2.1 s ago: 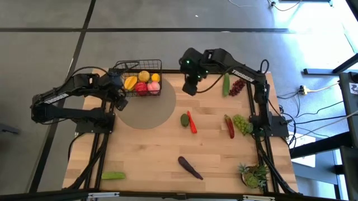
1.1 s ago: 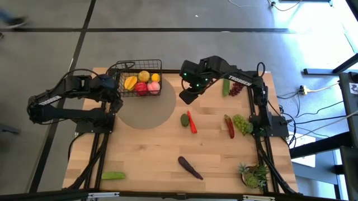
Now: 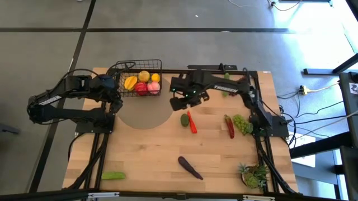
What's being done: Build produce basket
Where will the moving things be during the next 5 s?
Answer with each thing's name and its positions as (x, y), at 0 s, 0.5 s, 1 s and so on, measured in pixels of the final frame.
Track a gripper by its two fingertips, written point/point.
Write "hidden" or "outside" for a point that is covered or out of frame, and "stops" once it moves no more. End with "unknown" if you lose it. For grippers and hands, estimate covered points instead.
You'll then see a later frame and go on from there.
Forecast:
robot's left gripper: (119, 95)/(123, 101) (121, 98)/(123, 105) (124, 102)/(123, 110) stops
robot's right gripper: (184, 109)/(190, 107) (182, 117)/(188, 115) (178, 116)/(184, 114) (168, 114)/(174, 113) (169, 113)/(175, 112) (173, 115)/(181, 115) (175, 120)/(186, 118) (178, 120)/(189, 119) (178, 122)/(189, 121) (176, 125)/(186, 123) (177, 125)/(182, 124)

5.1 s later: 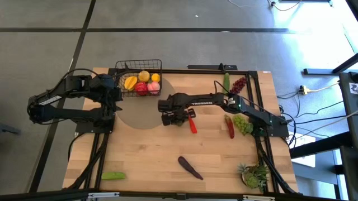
green avocado: (181, 118) (178, 118) (177, 118) (174, 114) (164, 100) (150, 81) (150, 77) (151, 72) (151, 70) stops
robot's left gripper: (124, 100)/(123, 109) (124, 100)/(123, 109) (124, 100)/(123, 109) (124, 100)/(123, 108) (125, 98)/(125, 107) (129, 93)/(131, 101) (127, 85)/(131, 92) (130, 82)/(135, 89) stops
robot's right gripper: (176, 124)/(181, 123) (173, 123)/(179, 121) (173, 124)/(178, 122) (174, 122)/(178, 119) (165, 109)/(170, 106) (148, 83)/(151, 78) (148, 73)/(150, 68) (148, 77)/(150, 72) (149, 74)/(152, 67) (151, 74)/(153, 68) (151, 71)/(154, 65)

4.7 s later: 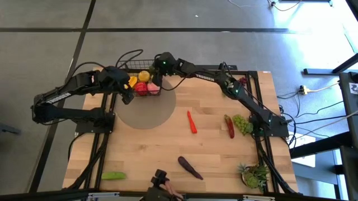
green avocado: (153, 70) (153, 67) (153, 67) (153, 67) (150, 73) (148, 78) stops
robot's right gripper: (151, 72)/(154, 67) (150, 70)/(154, 65) (150, 71)/(154, 65) (150, 71)/(153, 65) (150, 71)/(154, 66) (149, 72)/(154, 65) (154, 74)/(159, 67) (176, 81)/(183, 75) (187, 98)/(194, 92) (196, 106)/(202, 99) (226, 118)/(235, 113)

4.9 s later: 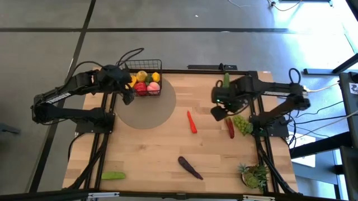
green grape bunch: (242, 124) (242, 124) (242, 124) (242, 124) (242, 124) (238, 119) (233, 114) hidden (174, 77) (158, 72) (153, 74)
robot's left gripper: (133, 82)/(137, 89) (136, 79)/(141, 86) (139, 80)/(143, 87) (142, 81)/(146, 89) (142, 81)/(146, 89) (142, 81)/(146, 89) (142, 81)/(146, 89) (141, 82)/(145, 90) (138, 82)/(142, 90) (134, 78)/(139, 85) (131, 76)/(136, 82)
robot's right gripper: (221, 116)/(229, 111) (240, 123)/(249, 118) (243, 127)/(251, 121) (238, 128)/(245, 123) (236, 126)/(243, 122) (237, 124)/(238, 123) (223, 111)/(223, 111) (199, 93)/(199, 93) (176, 77)/(176, 77) (156, 70)/(156, 70) (151, 77)/(151, 77)

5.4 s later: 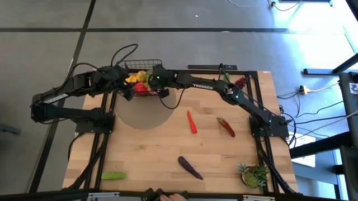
robot's left gripper: (130, 76)/(136, 82) (130, 76)/(136, 83) (130, 76)/(136, 82) (130, 76)/(136, 83) (130, 76)/(136, 82) (130, 76)/(136, 83) (127, 79)/(132, 85) (128, 80)/(132, 87) (124, 84)/(129, 90) stops
robot's right gripper: (154, 79)/(154, 79) (153, 77)/(153, 76) (154, 76)/(153, 72) (153, 76)/(153, 73) (153, 76)/(153, 71) (155, 72)/(155, 67) (174, 74)/(177, 69) (192, 86)/(196, 82) (193, 87)/(196, 83) (207, 72)/(211, 68) (232, 77)/(238, 77)

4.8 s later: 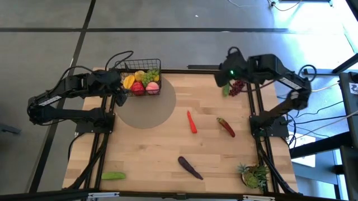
red grape bunch: (238, 87) (238, 87) (238, 87) (238, 87) (238, 87) (237, 87) hidden hidden (206, 70) (185, 68) (158, 65)
robot's right gripper: (223, 71)/(229, 68) (237, 83)/(243, 85) (234, 83)/(239, 84) (234, 86)/(238, 88) (234, 87)/(238, 89) (234, 88)/(236, 88) (232, 87)/(232, 87) (232, 78)/(232, 78) (214, 70)/(214, 70) (188, 61)/(188, 61) (163, 60)/(163, 60)

